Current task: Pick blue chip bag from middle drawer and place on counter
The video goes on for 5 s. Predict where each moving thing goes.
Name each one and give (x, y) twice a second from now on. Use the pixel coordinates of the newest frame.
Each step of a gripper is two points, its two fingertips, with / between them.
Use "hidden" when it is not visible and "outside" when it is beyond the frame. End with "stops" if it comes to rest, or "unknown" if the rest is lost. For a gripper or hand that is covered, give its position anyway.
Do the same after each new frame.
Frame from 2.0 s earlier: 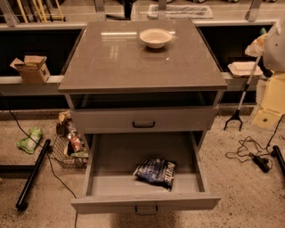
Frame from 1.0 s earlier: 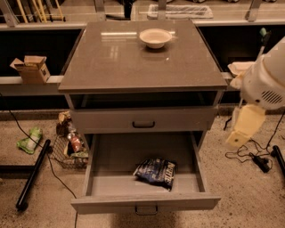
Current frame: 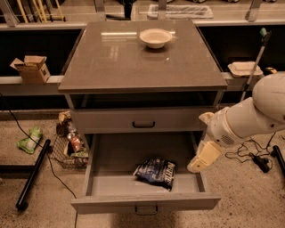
robot gripper: (189, 170)/(199, 117) (189, 173)/(199, 121) (188, 181)/(198, 132) (185, 184)/(194, 140) (183, 187)/(191, 147) (176, 184)/(185, 148) (170, 183)/(179, 146) (161, 182)/(171, 146) (155, 183)/(164, 147) (154, 184)/(162, 150) (153, 186)/(159, 152)

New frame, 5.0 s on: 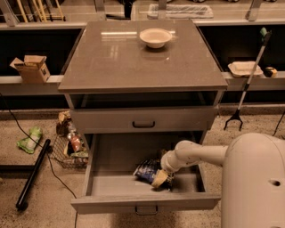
blue chip bag: (156, 173) (156, 172) (156, 170) (163, 163) (174, 153) (175, 152) (179, 147) (183, 134) (183, 129) (181, 119) (170, 89)
robot gripper: (153, 186)/(159, 152) (153, 181)/(160, 156) (155, 175)/(160, 159) (163, 167)/(167, 154) (175, 157)/(178, 143) (176, 156)/(179, 142) (179, 151)/(183, 137) (183, 139)/(186, 123) (183, 134)/(186, 116) (181, 124)/(184, 107) (171, 95)/(173, 76)

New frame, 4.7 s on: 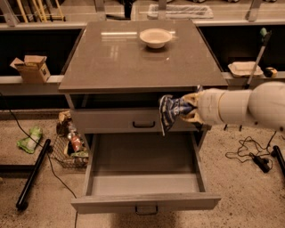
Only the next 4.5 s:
blue chip bag: (178, 110) (165, 78) (160, 67) (154, 63) (138, 54) (126, 51) (113, 48) (109, 49) (110, 50) (112, 53)
robot gripper: (179, 116)/(182, 98) (167, 84)/(168, 65) (161, 72)/(162, 53) (156, 68)/(156, 49) (141, 60)/(140, 40) (128, 56)/(127, 38) (116, 53)/(114, 35) (112, 53)/(109, 36) (116, 57)/(110, 28) (124, 64)/(112, 17)

